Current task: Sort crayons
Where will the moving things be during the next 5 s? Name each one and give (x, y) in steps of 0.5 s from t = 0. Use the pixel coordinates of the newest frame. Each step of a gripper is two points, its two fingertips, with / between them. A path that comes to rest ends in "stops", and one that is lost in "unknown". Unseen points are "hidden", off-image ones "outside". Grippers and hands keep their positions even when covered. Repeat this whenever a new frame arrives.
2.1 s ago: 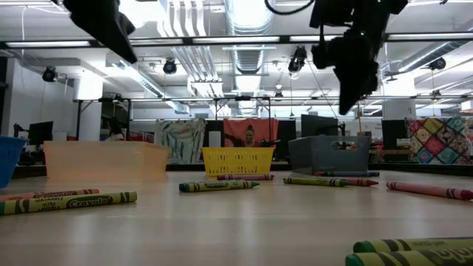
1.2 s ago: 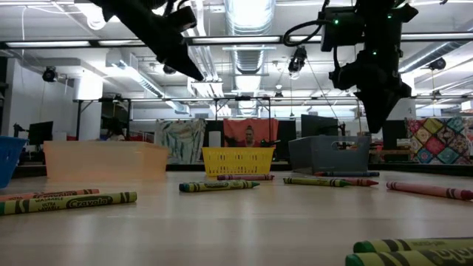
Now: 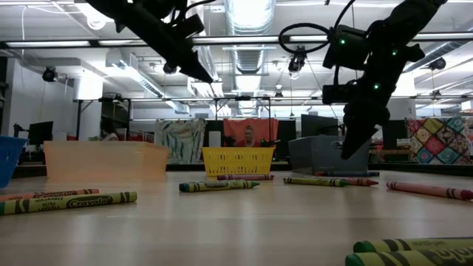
blue crayon: (350, 174) (350, 174) (350, 174) (350, 174) (348, 174) (343, 172) (336, 166) (329, 156) (311, 126) (282, 82) (275, 53)
robot's left gripper: (210, 81)/(210, 81) (211, 81)/(211, 81) (211, 81)/(211, 81) (211, 81)/(211, 81) (211, 80)/(212, 80) (212, 79)/(212, 79) (214, 78)/(214, 78) (218, 71)/(218, 71) (220, 65)/(220, 64) (228, 54)/(226, 49) (230, 45)/(228, 39)
robot's right gripper: (344, 157)/(344, 156) (355, 166)/(355, 164) (363, 175)/(363, 172) (356, 170)/(356, 169) (352, 171)/(353, 170) (357, 177)/(357, 176) (351, 172)/(351, 172) (341, 156)/(341, 156) (322, 135)/(322, 136) (287, 84)/(287, 84) (280, 58)/(280, 58)

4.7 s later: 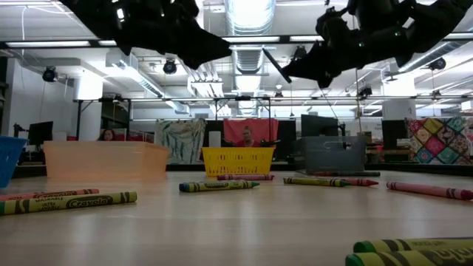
blue crayon: (276, 65) (274, 46) (274, 46) (274, 46) (274, 46) (273, 40) (273, 38) (272, 40) (272, 42) (257, 52) (237, 65)
robot's left gripper: (230, 51)/(227, 45) (238, 49)/(236, 43) (253, 55)/(252, 49) (260, 47)/(259, 40) (260, 36)/(260, 29) (263, 39)/(263, 31) (261, 30)/(261, 23) (267, 31)/(267, 23) (272, 31)/(272, 28) (271, 30)/(271, 30) (239, 56)/(239, 56)
robot's right gripper: (283, 72)/(283, 72) (279, 54)/(279, 54) (279, 54)/(279, 54) (279, 54)/(279, 54) (279, 54)/(279, 54) (277, 48)/(277, 48) (277, 47)/(277, 47) (277, 47)/(277, 47) (277, 50)/(277, 50) (277, 50)/(277, 51) (278, 56)/(280, 59)

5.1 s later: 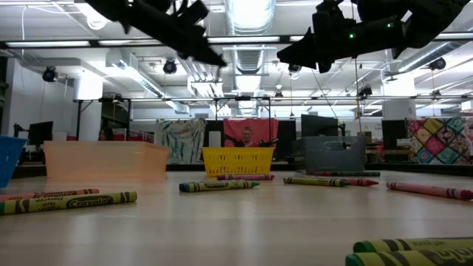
blue crayon: (219, 73) (148, 109) (122, 139) hidden hidden hidden hidden hidden hidden hidden hidden
robot's left gripper: (223, 66)/(223, 66) (143, 117)/(143, 117) (125, 145)/(125, 146) (122, 148)/(122, 151) (135, 126)/(136, 128) (182, 78)/(184, 77) (197, 63)/(199, 62) (203, 61)/(205, 59) (212, 65)/(214, 64) (215, 61)/(217, 60) (215, 61)/(217, 60)
robot's right gripper: (278, 56)/(280, 59) (278, 58)/(280, 62) (278, 59)/(280, 62) (278, 59)/(280, 62) (279, 61)/(281, 65) (280, 70)/(282, 75) (302, 96)/(304, 100) (329, 101)/(331, 105) (424, 118)/(429, 121) outside outside

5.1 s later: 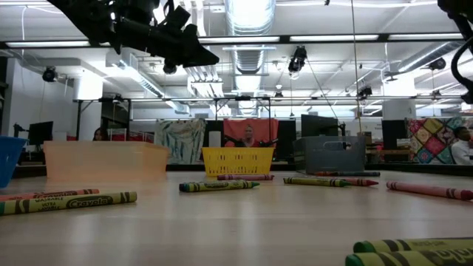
green crayon: hidden hidden hidden hidden hidden hidden (454, 120) (335, 95) (316, 99) (316, 126) (331, 143)
robot's right gripper: outside outside outside outside outside outside (425, 116)/(425, 116) (320, 87)/(320, 87) (306, 88)/(307, 88) (298, 117)/(298, 117) (317, 137)/(317, 137)

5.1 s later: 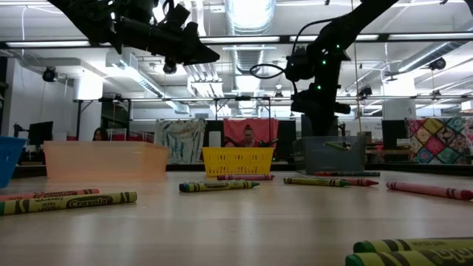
robot's left gripper: (215, 59)/(218, 57) (215, 59)/(218, 57) (215, 59)/(218, 57) (215, 64)/(218, 62) (216, 76)/(218, 72) (211, 82)/(213, 78) (197, 84)/(199, 77) (186, 72)/(185, 64) (187, 72)/(186, 64) (205, 83)/(205, 79) (223, 119)/(224, 118)
robot's right gripper: (318, 139)/(318, 139) (313, 150)/(313, 150) (310, 152)/(310, 152) (306, 148)/(311, 148) (300, 112)/(304, 113) (305, 85)/(308, 87) (349, 86)/(350, 88) (386, 78)/(385, 81) (376, 75)/(374, 78) (314, 30)/(314, 33) (308, 30)/(308, 31)

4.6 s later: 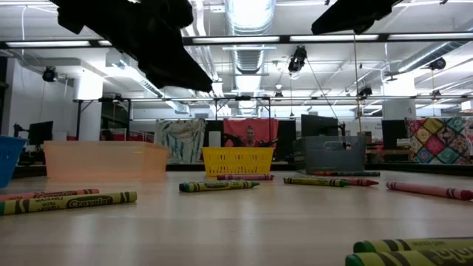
magenta crayon: (245, 177) (245, 177) (245, 177) (245, 177) (245, 177) (247, 177) (243, 176) (230, 114) (217, 93) (218, 111) (223, 136)
robot's left gripper: (209, 89)/(209, 86) (226, 124)/(227, 124) (239, 149)/(242, 152) (245, 162)/(248, 165) (243, 175)/(245, 180) (242, 179)/(244, 183) (240, 178)/(240, 178) (229, 109)/(229, 109) (212, 88)/(212, 88) (211, 110)/(211, 110) (223, 140)/(223, 140)
robot's right gripper: (314, 30)/(313, 32) (307, 32)/(307, 33) (307, 35)/(307, 36) (309, 39)/(309, 40) (309, 39)/(309, 41) (310, 41)/(310, 42) (310, 41)/(310, 42) (310, 42)/(310, 44) (290, 46)/(290, 47) (288, 67)/(289, 67) (289, 69)/(290, 70)

